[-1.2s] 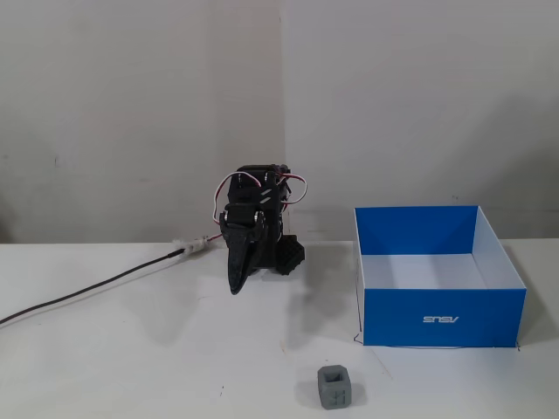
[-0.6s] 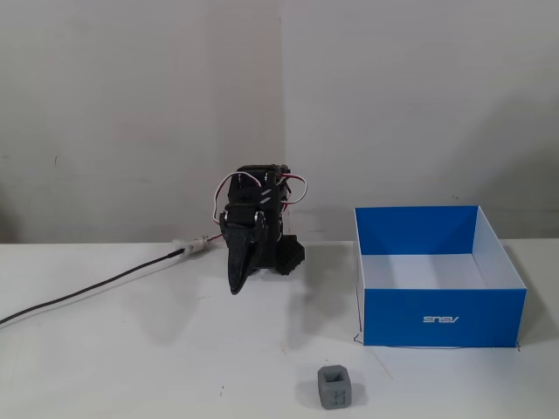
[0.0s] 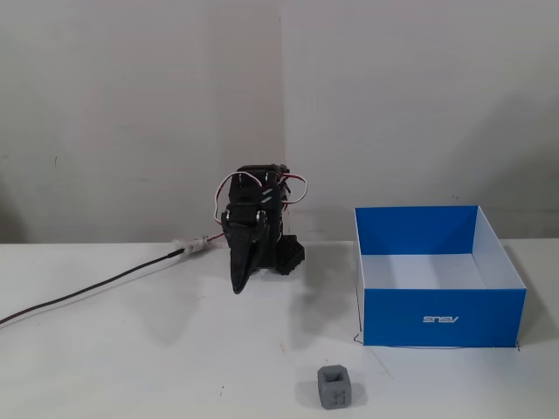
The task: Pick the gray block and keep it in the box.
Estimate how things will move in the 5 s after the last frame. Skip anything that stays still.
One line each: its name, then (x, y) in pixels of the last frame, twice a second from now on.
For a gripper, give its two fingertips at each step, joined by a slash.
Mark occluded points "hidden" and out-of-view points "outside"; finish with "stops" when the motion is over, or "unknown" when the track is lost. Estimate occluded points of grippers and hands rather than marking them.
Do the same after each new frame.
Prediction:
gray block: (335, 387) (335, 387) (335, 387) (335, 387) (335, 387) (335, 387) (342, 372) (376, 306) (410, 239) (421, 220) hidden
gripper: (239, 296)/(239, 296) (258, 287)/(258, 287) (276, 274)/(276, 274) (308, 311)/(313, 310) (316, 344)/(329, 352) (326, 375)/(344, 399) (324, 373)/(332, 384) (316, 307)/(321, 307) (406, 211)/(420, 200) (399, 220)/(429, 196) (327, 246)/(329, 243)

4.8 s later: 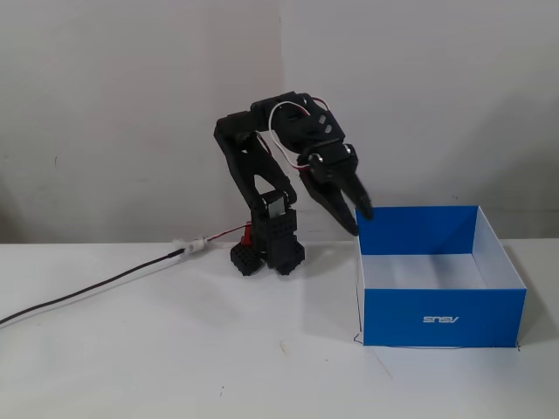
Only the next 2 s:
gripper: (363, 237)/(373, 225) (288, 258)/(288, 258) (254, 269)/(254, 269) (270, 265)/(270, 265) (253, 292)/(253, 292)

